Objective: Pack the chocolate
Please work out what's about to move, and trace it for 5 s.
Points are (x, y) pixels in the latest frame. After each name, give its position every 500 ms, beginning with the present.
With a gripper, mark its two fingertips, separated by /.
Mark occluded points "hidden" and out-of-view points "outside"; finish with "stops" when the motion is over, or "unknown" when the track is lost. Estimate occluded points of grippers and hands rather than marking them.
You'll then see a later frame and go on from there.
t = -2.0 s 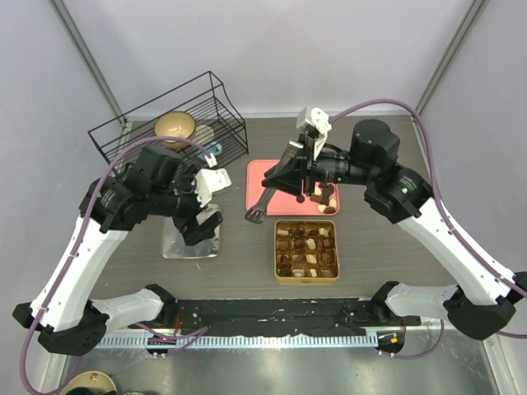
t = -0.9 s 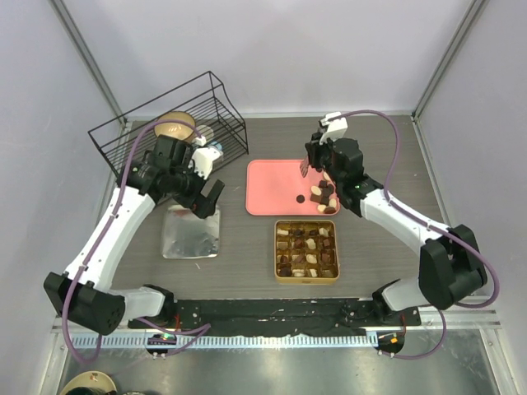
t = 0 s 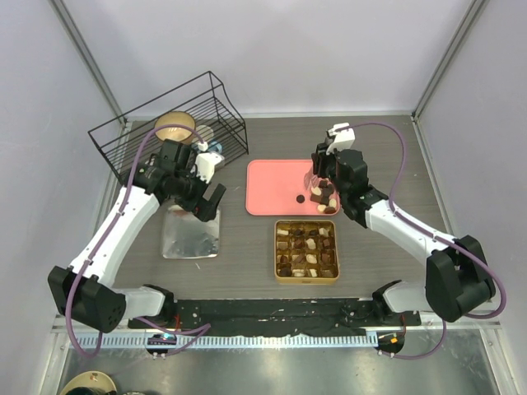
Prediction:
metal tongs: (319, 163) (319, 166) (322, 167) (322, 168) (327, 166) (341, 167) (336, 217) (340, 230) (341, 226) (364, 204) (359, 215)
white oval chocolate: (316, 190) (316, 190) (318, 188) (318, 188) (319, 188) hidden (325, 253) (330, 266) (327, 273) stops
robot's left gripper: (192, 199)/(215, 216) (190, 199)/(214, 215) (189, 198)/(213, 215) (189, 197)/(212, 215) (188, 198)/(211, 215) (190, 202)/(213, 218) (190, 200)/(213, 216) (188, 200)/(211, 216) (187, 201)/(210, 218) (184, 200)/(208, 217) (176, 209)/(200, 227)
robot's right gripper: (314, 154)/(324, 153) (314, 155)/(326, 153) (316, 156)/(326, 155) (316, 158)/(327, 156) (321, 159)/(326, 158) (339, 155)/(345, 155) (331, 210)/(337, 209) (335, 219)/(341, 218) (335, 220)/(344, 219) (358, 197)/(363, 197) (360, 204)/(364, 204)

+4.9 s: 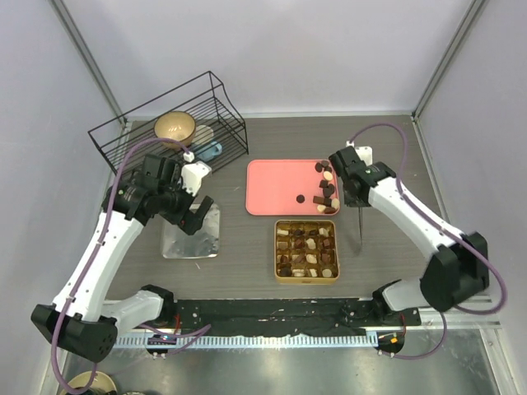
bear-print tin lid with silver underside: (191, 232) (191, 232) (191, 232) (194, 232) (197, 233) (198, 235) stops
robot's left gripper: (177, 207)/(201, 226) (173, 226)/(195, 245) (194, 221)/(212, 242) (203, 221)/(221, 240) (213, 222)/(231, 239) (217, 218)/(237, 233) (221, 229)/(233, 238) (230, 245)/(235, 251) (229, 255)/(232, 259) (231, 231)/(244, 247) (226, 228)/(241, 239)
robot's right gripper: (360, 203)/(364, 203) (356, 201)/(371, 203) (360, 187)/(382, 191) (380, 172)/(391, 177) (376, 177)/(385, 180) (373, 178)/(381, 180) (374, 180)/(379, 182) (373, 183)/(377, 184) stops

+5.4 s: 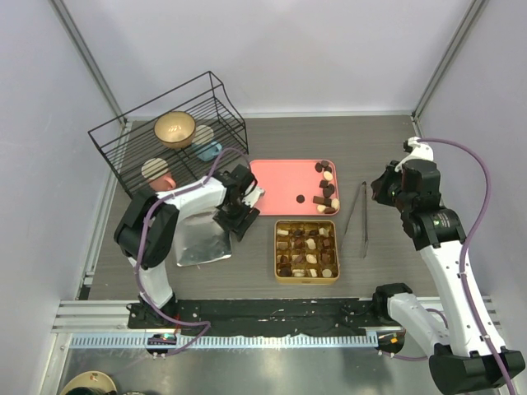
bear-print tin lid with silver underside: (202, 236) (203, 236) (212, 232) (218, 231) (230, 239) (233, 243) stops
robot's left gripper: (227, 230)/(240, 239) (230, 237)/(234, 241) (229, 249)/(229, 250) (223, 249)/(224, 249) (224, 230)/(224, 230) (224, 229)/(225, 229) (214, 218)/(222, 230) (239, 255)/(243, 270) (247, 258)/(252, 270) (245, 259)/(250, 269) (249, 264)/(249, 264)
robot's right gripper: (375, 184)/(375, 184) (373, 184)/(373, 184) (371, 184)/(371, 184) (364, 181)/(364, 181) (317, 204)/(320, 202) (282, 230)/(286, 220) (298, 213)/(302, 207) (316, 205)/(322, 201) (325, 200)/(331, 196) (324, 194)/(330, 191) (323, 193)/(327, 190)

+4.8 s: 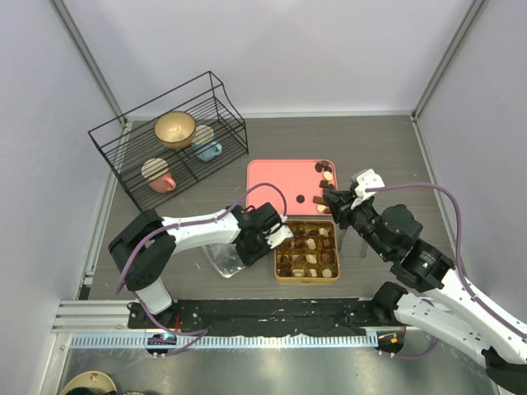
bear-print tin lid with silver underside: (233, 244) (232, 242) (251, 234) (264, 235) (276, 233) (277, 235) (276, 237) (279, 240) (298, 231) (309, 239) (306, 250)
robot's left gripper: (249, 262)/(250, 265) (244, 261)/(244, 261) (250, 251)/(250, 252) (256, 257)/(256, 257) (260, 257)/(260, 257) (261, 258)/(261, 258) (266, 257)/(266, 258) (268, 244)/(267, 248) (190, 139)/(210, 168) (206, 194)/(221, 217) (204, 224)/(220, 245)
robot's right gripper: (323, 194)/(328, 191) (323, 192)/(328, 190) (316, 202)/(334, 189) (303, 231)/(315, 207) (308, 238)/(319, 207) (308, 249)/(312, 218) (298, 244)/(299, 220) (296, 241)/(296, 236) (294, 230)/(296, 228) (312, 232)/(313, 233) (313, 239)/(314, 240)

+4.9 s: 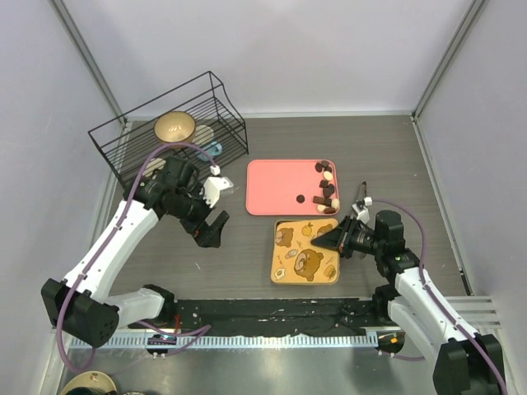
bear-print tin lid with silver underside: (306, 251) (309, 241) (311, 248) (318, 246) (319, 248) (325, 249) (325, 249) (324, 249) (318, 248) (312, 248) (307, 249)
robot's left gripper: (205, 223)/(220, 244) (203, 229)/(218, 251) (202, 231)/(217, 253) (203, 234)/(217, 256) (204, 234)/(217, 257) (205, 235)/(218, 258) stops
robot's right gripper: (312, 242)/(313, 243) (316, 232)/(317, 233) (317, 241)/(323, 249) (321, 235)/(337, 248) (333, 237)/(356, 251) (341, 235)/(366, 250) (346, 224)/(369, 242) (341, 227)/(363, 245) (328, 226)/(351, 243) (320, 221)/(344, 237) (313, 217)/(337, 232)

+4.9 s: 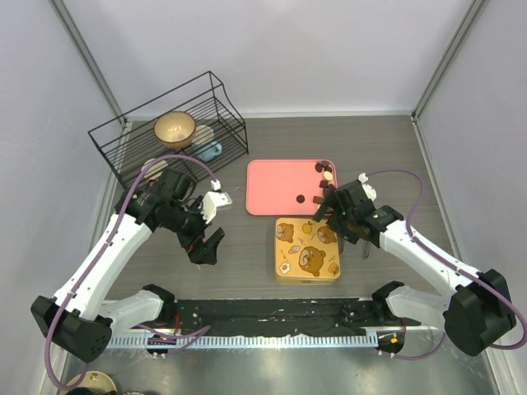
robot's right gripper: (314, 218)/(338, 233) (312, 214)/(336, 229) (327, 207)/(350, 220) (324, 215)/(343, 227) (309, 217)/(330, 228) (322, 202)/(326, 204) (284, 238)/(284, 238) (273, 253)/(273, 253) (268, 259)/(268, 259) (273, 238)/(273, 238) (278, 260)/(278, 260)

